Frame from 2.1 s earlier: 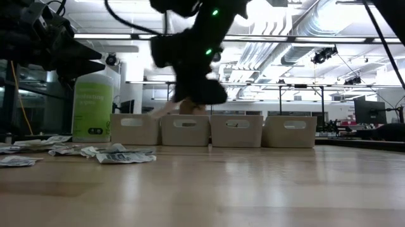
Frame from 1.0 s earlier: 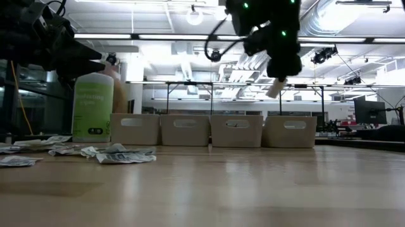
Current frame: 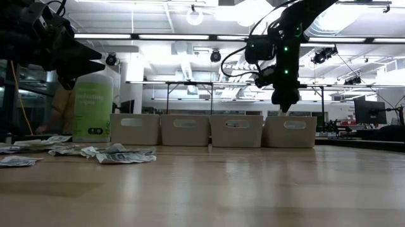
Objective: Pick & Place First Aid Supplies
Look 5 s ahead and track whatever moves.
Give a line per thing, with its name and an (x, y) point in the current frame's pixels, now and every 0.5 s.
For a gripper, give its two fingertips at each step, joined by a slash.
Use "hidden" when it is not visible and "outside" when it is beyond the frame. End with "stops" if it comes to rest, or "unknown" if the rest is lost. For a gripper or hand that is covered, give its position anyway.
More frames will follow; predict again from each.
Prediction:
robot's right gripper: (286, 112)/(286, 111) (279, 106)/(281, 102) (233, 81)/(234, 81) (196, 86)/(196, 87) (171, 111)/(175, 113) (162, 124)/(167, 127) (165, 124)/(173, 127) (147, 133)/(158, 138) (143, 144)/(155, 148) (145, 148)/(156, 150) (145, 150)/(152, 151)

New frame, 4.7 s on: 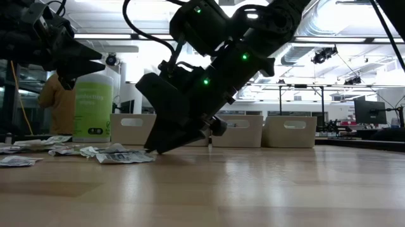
white and blue wipe packet: (130, 151) (119, 151) (115, 134) (120, 110) (132, 107) (145, 110) (153, 112) hidden hidden hidden hidden
small crinkled white packet: (92, 152) (82, 152) stops
robot's right gripper: (145, 149)/(156, 151) (143, 146)/(145, 147) (134, 125)/(135, 125) (133, 104)/(133, 104) (147, 88)/(148, 88) (158, 97)/(158, 97) (154, 109)/(154, 109) (152, 102)/(159, 100) (137, 100)/(144, 100) (126, 112)/(128, 109) (109, 104)/(111, 98)

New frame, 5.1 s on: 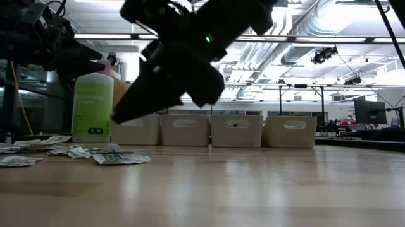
white printed wipe packet: (112, 150) (112, 150) (112, 150) (112, 151) (112, 151) (108, 144) (103, 138) (101, 125) (101, 108) (117, 101) (133, 93)
robot's right gripper: (114, 113)/(115, 107) (114, 130)/(117, 122) (106, 139)/(110, 130) (110, 145)/(113, 135) (110, 145)/(114, 136) (96, 150)/(100, 144) (99, 146)/(100, 145) (100, 132)/(100, 132) (106, 117)/(106, 117) (115, 102)/(115, 102) (134, 95)/(134, 95)

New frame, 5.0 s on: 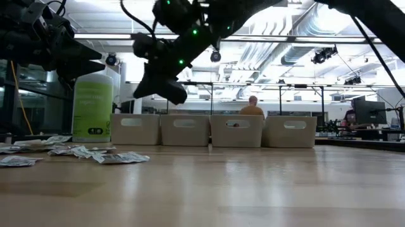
white printed wipe packet: (133, 93) (143, 92) (145, 91) hidden hidden hidden hidden hidden hidden hidden hidden
beige square bandage packet: (103, 149) (103, 149) (103, 149) (103, 149) (103, 149) (103, 149) (103, 149) (103, 149) (103, 149) (107, 149) (112, 148)
robot's right gripper: (134, 95)/(134, 95) (140, 83)/(140, 83) (141, 95)/(141, 95) (140, 97)/(144, 100) (141, 77)/(144, 82) (141, 90)/(142, 92) (127, 124)/(126, 116) (117, 148)/(114, 137) (114, 155)/(109, 143) (107, 157)/(104, 148) (110, 151)/(110, 151)

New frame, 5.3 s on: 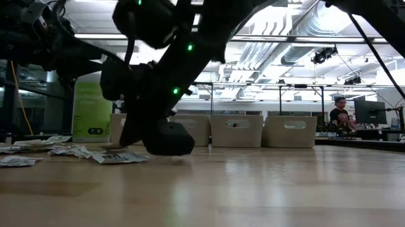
beige square bandage packet: (115, 147) (143, 126) (181, 112) (229, 91) (234, 100) (233, 123) hidden hidden hidden hidden hidden
robot's right gripper: (121, 141)/(121, 141) (144, 116)/(144, 116) (185, 97)/(185, 97) (232, 79)/(232, 79) (240, 89)/(240, 89) (235, 110)/(235, 110) (237, 111)/(235, 108) (240, 89)/(240, 89) (237, 79)/(237, 80) (279, 89)/(278, 91) (298, 82)/(295, 83)

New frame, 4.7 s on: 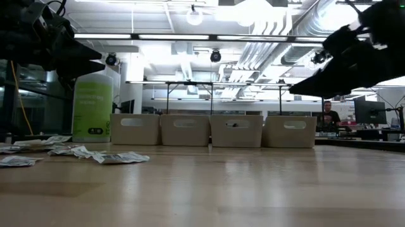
robot's left gripper: (103, 67)/(100, 58) (103, 67)/(100, 58) (103, 67)/(100, 58) (103, 67)/(100, 58) (103, 67)/(100, 58) (103, 67)/(100, 57) (104, 65)/(101, 56) (95, 108)/(96, 102) (60, 117)/(56, 117) (64, 123)/(58, 124) (67, 125)/(64, 124)
robot's right gripper: (290, 89)/(288, 91) (302, 79)/(298, 80) (314, 79)/(309, 81) (324, 67)/(317, 70) stops

